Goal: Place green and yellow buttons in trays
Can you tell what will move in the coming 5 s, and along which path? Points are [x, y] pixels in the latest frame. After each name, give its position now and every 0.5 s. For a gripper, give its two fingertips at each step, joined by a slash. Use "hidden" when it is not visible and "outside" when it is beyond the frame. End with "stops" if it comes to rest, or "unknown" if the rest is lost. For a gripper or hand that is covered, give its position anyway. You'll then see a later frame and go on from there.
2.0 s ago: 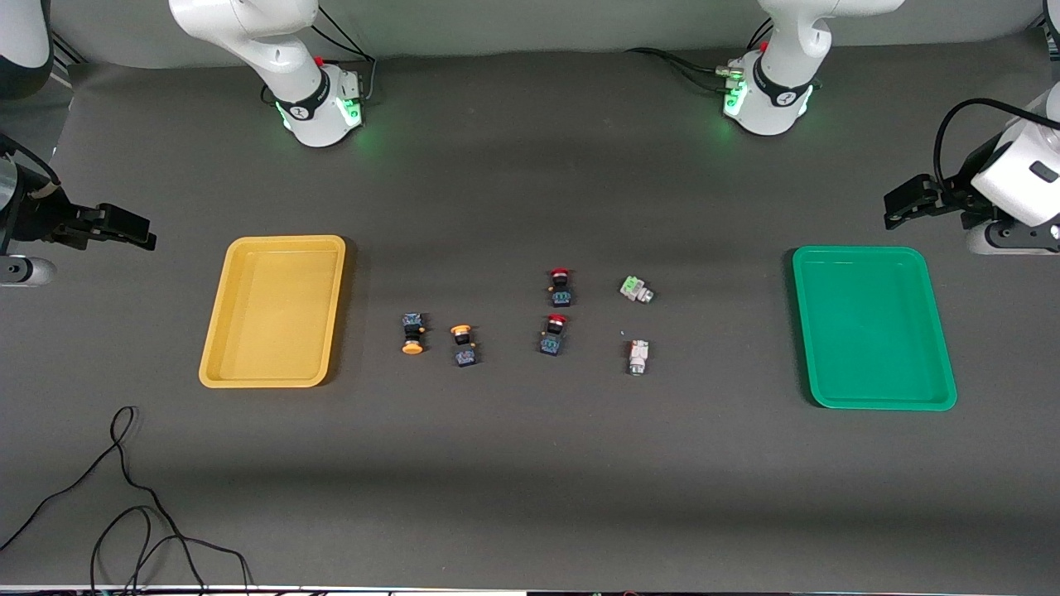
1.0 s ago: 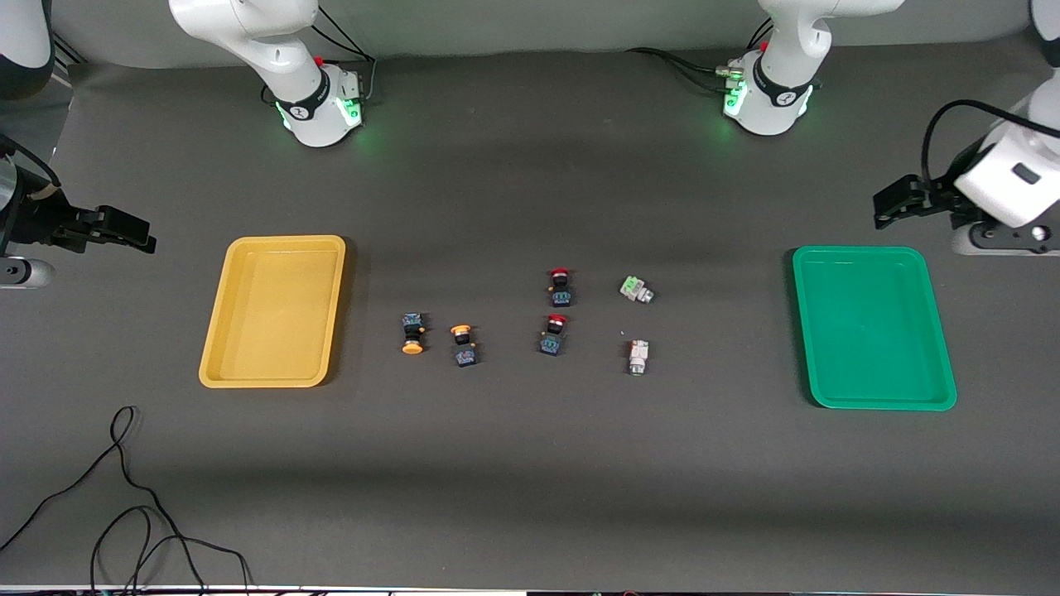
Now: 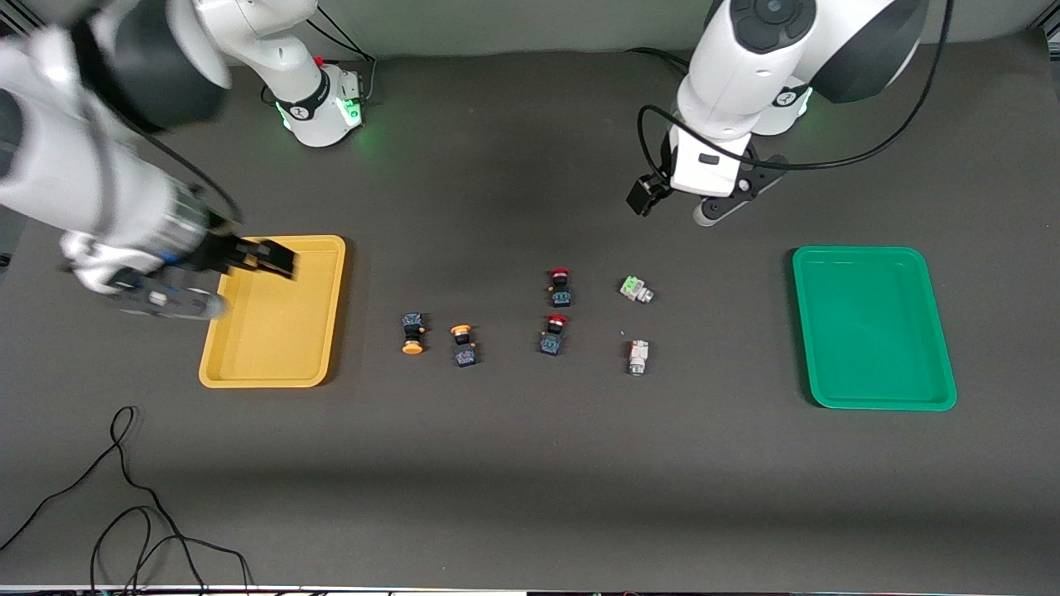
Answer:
yellow button with black body: [412, 333] [412, 333] [412, 333] [412, 333] [412, 333] [371, 326] [314, 317] [265, 311] [279, 322] stops
green button with white body: [636, 290] [636, 290] [636, 290] hidden hidden hidden hidden [756, 249] [787, 252] stops
robot's left gripper: [645, 210]/[691, 180] [638, 239]/[676, 207] [625, 277]/[657, 247] [624, 302]/[654, 274] [621, 307]/[648, 281] [624, 301]/[637, 289] [634, 268]/[649, 255] [721, 247]/[743, 239] [721, 247]/[743, 239] [778, 255]/[801, 249] [777, 255]/[800, 250]
robot's right gripper: [230, 268]/[288, 273] [323, 311]/[371, 317] [380, 335]/[423, 339] [398, 340]/[439, 343] [408, 340]/[430, 341] [379, 330]/[395, 332] [259, 305]/[276, 305] [263, 320]/[278, 318] [273, 331]/[288, 331] [269, 332]/[296, 330] [247, 314]/[289, 313]

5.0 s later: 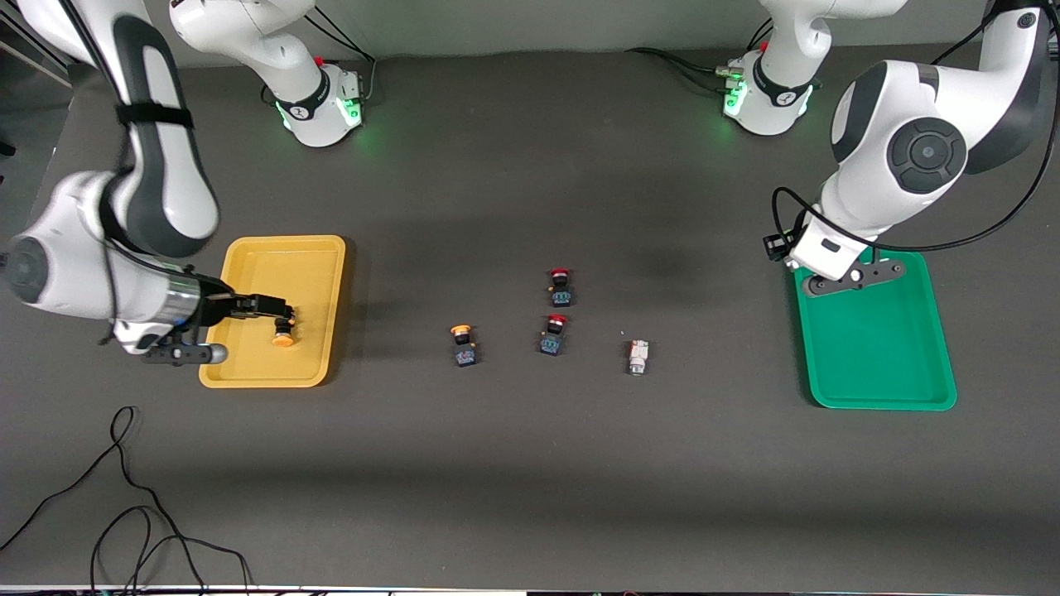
yellow button with black body: [464, 344] [464, 344] [464, 344] [464, 344] [464, 344] [460, 346] [371, 326] [238, 319] [226, 331] [243, 340] [250, 344]
green button with white body: [787, 252] [887, 285] [867, 299] [853, 318] [846, 322] hidden [845, 323] stops
robot's left gripper: [781, 258]/[804, 253] [873, 283]/[895, 283] [855, 298]/[877, 299] [840, 320]/[860, 321] [841, 330]/[885, 331] [831, 339]/[883, 346] [656, 318]/[707, 322] [611, 341]/[657, 343] [614, 348]/[648, 349] [629, 360]/[644, 360] [698, 309]/[717, 306]
robot's right gripper: [246, 313]/[288, 312] [298, 312]/[344, 318] [380, 327]/[426, 335] [431, 347]/[474, 354] [446, 352]/[484, 358] [458, 355]/[476, 359] [360, 333]/[382, 336] [230, 323]/[252, 322] [218, 337]/[238, 335] [237, 348]/[256, 344] [233, 350]/[262, 345]

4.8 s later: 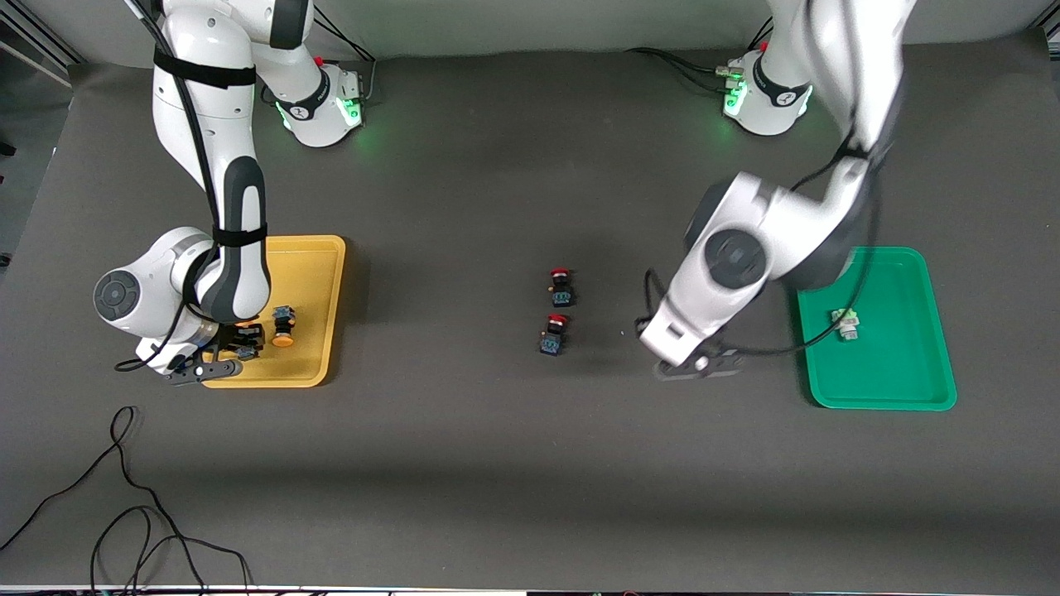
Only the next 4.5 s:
white button with reddish tab: hidden hidden [949, 317] [918, 328] [904, 333] stops
robot's left gripper: [660, 338]/[677, 336] [850, 297]/[870, 296] [935, 309]/[952, 309] [906, 328]/[923, 329] [916, 340]/[966, 341] [983, 271]/[1054, 274] [950, 230]/[1029, 234] [910, 225]/[987, 231] stops
robot's right gripper: [239, 348]/[258, 345] [226, 353]/[268, 345] [171, 327]/[222, 321] [73, 262]/[137, 258] [73, 254]/[136, 250] [76, 255]/[139, 251] [59, 271]/[119, 268] [51, 250]/[111, 247] [119, 224]/[182, 222] [119, 245]/[186, 244]

